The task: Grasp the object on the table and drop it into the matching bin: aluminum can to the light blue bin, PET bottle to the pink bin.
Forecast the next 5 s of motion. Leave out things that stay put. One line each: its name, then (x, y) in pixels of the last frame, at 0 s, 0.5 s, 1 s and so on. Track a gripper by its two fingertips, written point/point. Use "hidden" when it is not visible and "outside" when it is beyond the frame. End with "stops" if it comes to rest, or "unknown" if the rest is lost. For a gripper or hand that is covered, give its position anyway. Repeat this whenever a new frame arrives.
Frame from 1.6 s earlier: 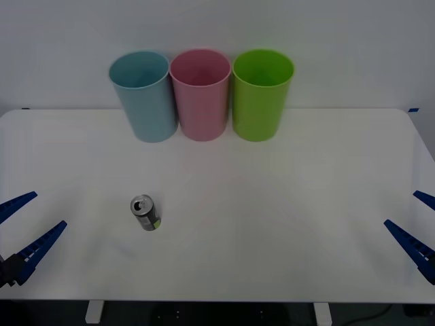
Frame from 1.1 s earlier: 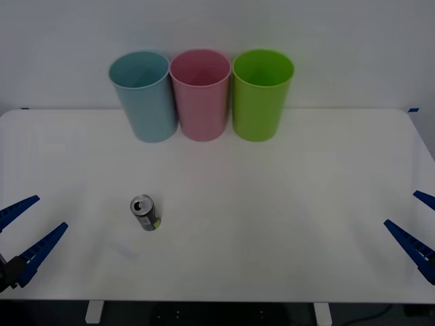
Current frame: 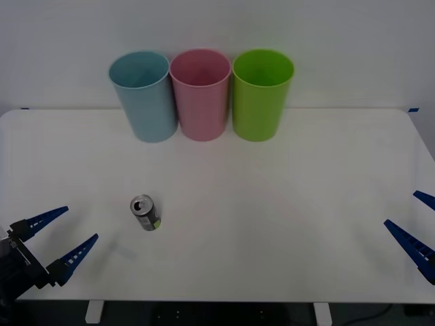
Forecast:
black aluminum can: (145, 213) (145, 213) (145, 213) (145, 213) (145, 213) (145, 213) (144, 211) (140, 209) (124, 204) (105, 186) (89, 160)
robot's left gripper: (93, 234)/(65, 209) (112, 235)/(85, 209) (127, 229)/(101, 204) (144, 225)/(117, 201) (158, 220)/(131, 197) (165, 214)/(139, 191) (162, 212)/(142, 194) (151, 203)/(149, 201) (134, 198)/(132, 197) (109, 186)/(107, 185) (80, 162)/(77, 161)

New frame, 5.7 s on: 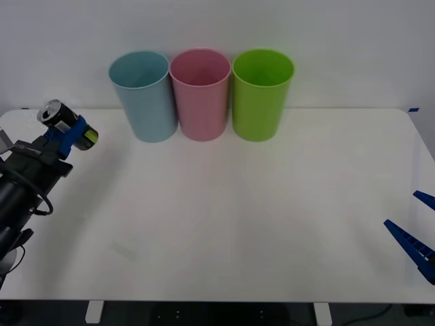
black aluminum can: (68, 125) (68, 92) (75, 62) (94, 43) (114, 33) (125, 28) (133, 38) hidden hidden hidden hidden
robot's left gripper: (77, 115)/(75, 115) (74, 80)/(72, 80) (79, 51)/(77, 51) (101, 35)/(99, 35) (125, 24)/(122, 24) (135, 17)/(133, 17) (140, 18)/(131, 16) (154, 19)/(116, 15) (153, 19)/(115, 16) (150, 25)/(115, 24) (130, 42)/(98, 40)

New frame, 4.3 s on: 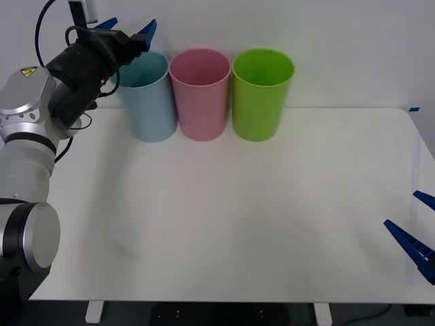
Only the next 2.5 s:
robot's left gripper: (151, 21)/(115, 20) (138, 34)/(106, 33) (108, 62)/(77, 57) (64, 107)/(32, 94) (26, 160)/outside (15, 184)/outside

